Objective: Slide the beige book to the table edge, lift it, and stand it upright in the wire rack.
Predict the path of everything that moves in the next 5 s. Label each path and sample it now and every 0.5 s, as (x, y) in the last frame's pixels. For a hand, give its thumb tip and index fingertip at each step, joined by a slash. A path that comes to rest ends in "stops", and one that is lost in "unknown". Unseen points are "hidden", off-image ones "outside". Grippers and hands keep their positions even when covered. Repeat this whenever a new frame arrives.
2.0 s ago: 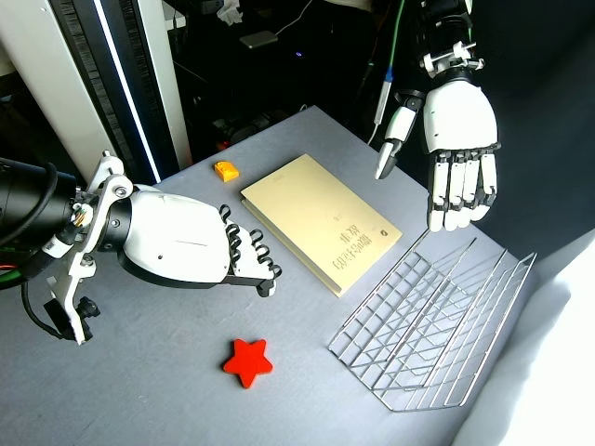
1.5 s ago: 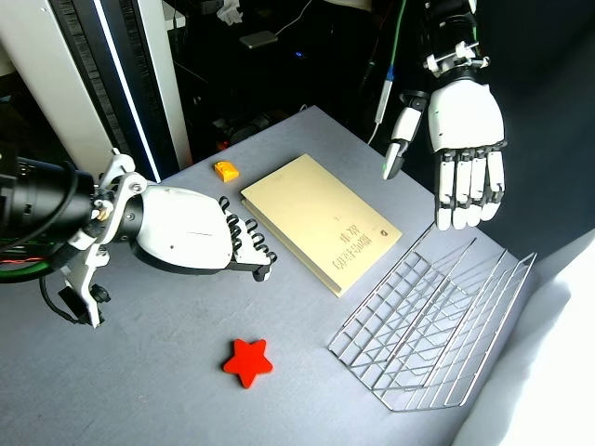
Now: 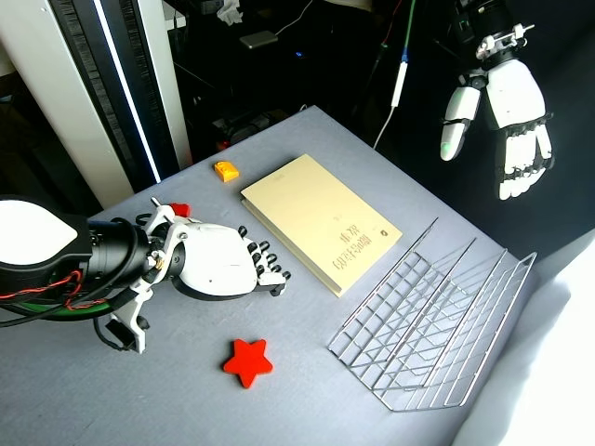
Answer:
beige book: (322, 222) (324, 220) (327, 218) (334, 213) (337, 211) (345, 204) (353, 198) (358, 194) (363, 190) (364, 189) (367, 187)
left robot hand: (240, 240)/(268, 255) (258, 230)/(283, 245) (275, 221)/(297, 235) (290, 220)/(313, 236) (295, 217)/(316, 232) (304, 206)/(325, 221) (314, 194)/(335, 210) (323, 188)/(343, 204) (331, 182)/(352, 197) stops
right robot hand: (446, 158)/(505, 197) (460, 154)/(501, 188) (474, 151)/(496, 179) (481, 146)/(502, 173) (487, 147)/(515, 170) (485, 145)/(509, 171) (482, 143)/(504, 173) (492, 142)/(520, 172) (502, 141)/(535, 172) (517, 135)/(545, 170) (526, 132)/(552, 168)

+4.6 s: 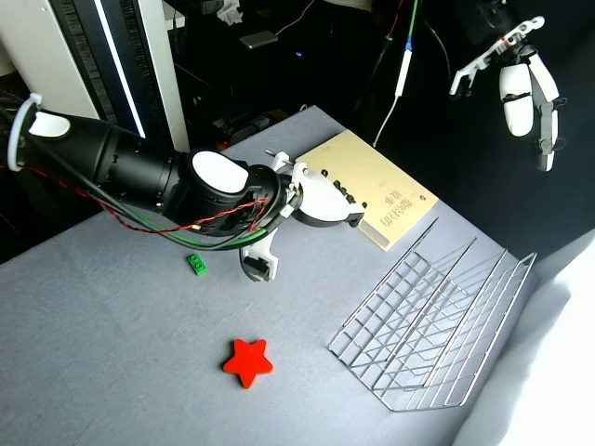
beige book: (364, 189) (367, 187) (371, 184) (374, 182) (374, 182) (374, 182) (376, 181) (378, 178) (381, 175) (385, 172) (388, 169)
left robot hand: (329, 182)/(349, 198) (333, 180)/(353, 197) (336, 179)/(356, 195) (340, 181)/(360, 198) (342, 186)/(363, 203) (347, 188)/(368, 206) (352, 184)/(373, 201) (357, 181)/(378, 198) (358, 174)/(379, 190) (357, 165)/(379, 182) (356, 160)/(377, 176)
right robot hand: (520, 134)/(547, 169) (528, 131)/(553, 168) (499, 143)/(530, 173) (533, 133)/(516, 180) (517, 145)/(496, 178) (509, 151)/(493, 181) (506, 155)/(495, 183) (506, 157)/(498, 185) (505, 156)/(500, 183) (504, 154)/(503, 182) (501, 153)/(503, 180)

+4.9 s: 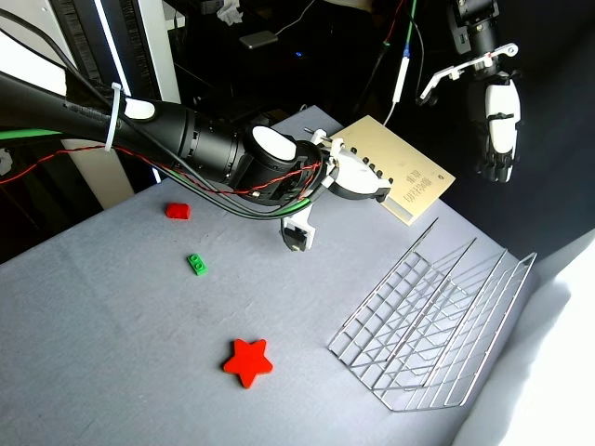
left robot hand: (357, 159)/(378, 175) (350, 163)/(373, 181) (344, 167)/(368, 187) (314, 202)/(348, 224) (293, 227)/(338, 255) (281, 232)/(336, 265) (261, 230)/(321, 263) (247, 233)/(311, 269) (241, 233)/(307, 270) (239, 232)/(306, 268) (237, 231)/(302, 268)
right robot hand: (503, 152)/(505, 180) (491, 158)/(494, 180) (479, 163)/(482, 179) (472, 168)/(478, 178) (461, 171)/(469, 176) (446, 171)/(456, 175) (432, 176)/(446, 178) (424, 179)/(440, 179) (418, 177)/(435, 178) (422, 176)/(440, 178) (427, 174)/(447, 179)

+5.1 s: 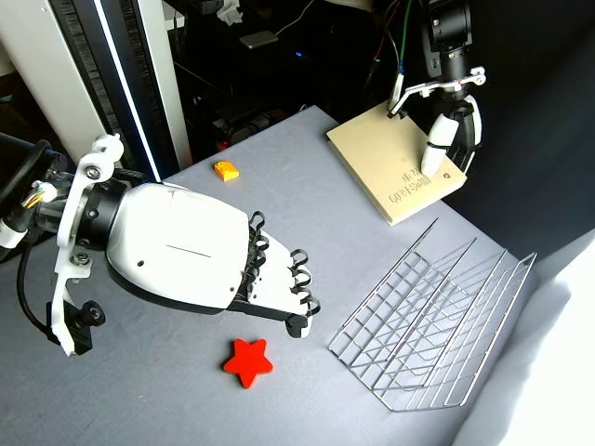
beige book: (396, 161) (416, 152) (432, 151) (457, 151) (483, 151) (509, 142) (529, 130) (534, 119) (542, 112) (531, 109) (511, 105)
left robot hand: (237, 231)/(302, 268) (223, 231)/(287, 267) (208, 231)/(278, 271) (203, 232)/(276, 272) (200, 233)/(274, 273) (200, 233)/(275, 273) (199, 232)/(274, 272) (198, 233)/(273, 273) (198, 232)/(273, 272) (197, 232)/(272, 271) (192, 238)/(267, 278)
right robot hand: (428, 174)/(448, 179) (439, 164)/(466, 174) (448, 154)/(481, 170) (465, 145)/(498, 159) (484, 134)/(516, 147) (509, 119)/(543, 130) (541, 99)/(575, 116) (551, 66)/(589, 94) (549, 47)/(593, 82) (542, 46)/(581, 84) (520, 52)/(553, 94)

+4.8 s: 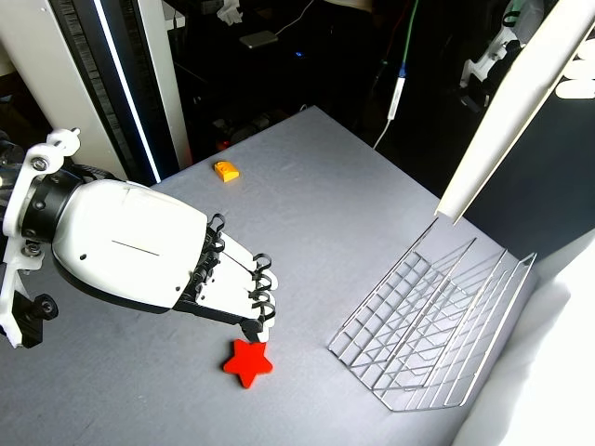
beige book: (514, 101) (502, 114) (498, 135) (486, 156) (482, 177) (477, 197) (479, 223) (481, 242) (478, 250) (476, 258) (474, 263)
left robot hand: (195, 234)/(270, 274) (185, 246)/(262, 287) (171, 253)/(251, 297) (158, 261)/(242, 308) (158, 260)/(242, 306) (158, 259)/(242, 304) (160, 252)/(242, 297) (162, 247)/(243, 291) (162, 244)/(242, 288) (162, 241)/(242, 284) (163, 239)/(242, 282)
right robot hand: (525, 48)/(558, 90) (508, 61)/(542, 103) (510, 77)/(550, 129) (495, 100)/(532, 156) (487, 124)/(520, 181) (479, 147)/(508, 207) (479, 172)/(515, 232) (481, 192)/(522, 249) (482, 202)/(525, 254) (482, 212)/(527, 259) (481, 219)/(526, 263)

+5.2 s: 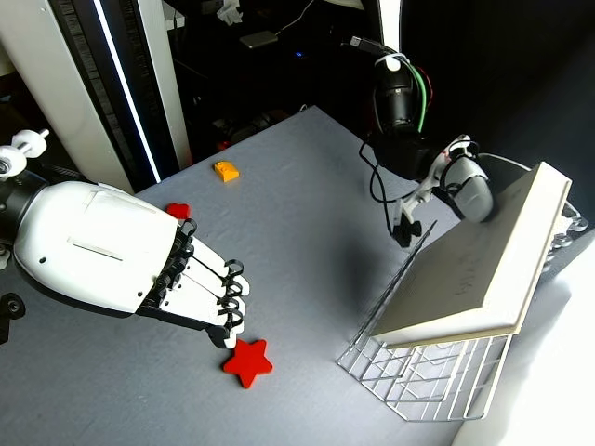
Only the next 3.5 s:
beige book: (473, 264) (461, 267) (458, 268) (445, 267) (439, 265) stops
left robot hand: (163, 239)/(242, 282) (163, 239)/(239, 282) (162, 235)/(238, 278) (160, 234)/(236, 277) (159, 234)/(234, 278) (159, 239)/(222, 280) (152, 250)/(181, 276) (135, 262)/(144, 275)
right robot hand: (479, 220)/(522, 264) (465, 224)/(512, 260) (461, 223)/(510, 269) (499, 177)/(532, 276) (522, 139)/(559, 256) (529, 130)/(564, 224) (500, 149)/(515, 186) (483, 149)/(503, 142)

